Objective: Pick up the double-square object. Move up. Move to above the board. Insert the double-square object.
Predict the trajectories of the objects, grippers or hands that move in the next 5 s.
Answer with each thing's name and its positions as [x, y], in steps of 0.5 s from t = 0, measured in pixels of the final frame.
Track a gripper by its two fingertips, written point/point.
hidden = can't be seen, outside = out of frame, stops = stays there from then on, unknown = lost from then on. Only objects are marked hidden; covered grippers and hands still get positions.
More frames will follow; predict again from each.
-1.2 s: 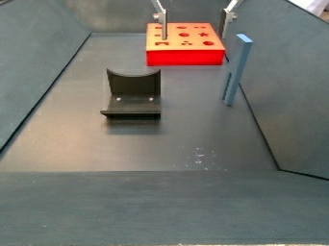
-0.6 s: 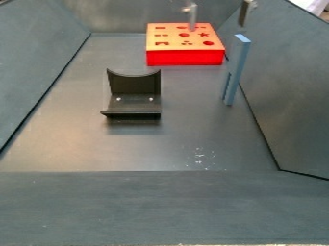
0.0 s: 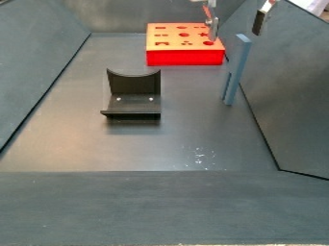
blue double-square peg: [236, 69] [234, 70] [230, 70] [229, 69] [230, 64] [236, 50] [245, 35] [246, 21] [246, 7] [215, 3] hidden
gripper: [214, 39]/[253, 34] [212, 55]/[248, 49] [223, 56]/[239, 53] [221, 53]/[237, 51] [221, 53]/[237, 51] [226, 30]/[243, 28] [241, 14]/[260, 12] outside outside outside outside

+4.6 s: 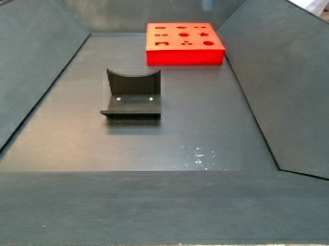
blue double-square peg: [208, 2] hidden [182, 1] [178, 1] [174, 1] [169, 2] [162, 3] [161, 4] [160, 5] [162, 6] [162, 9]

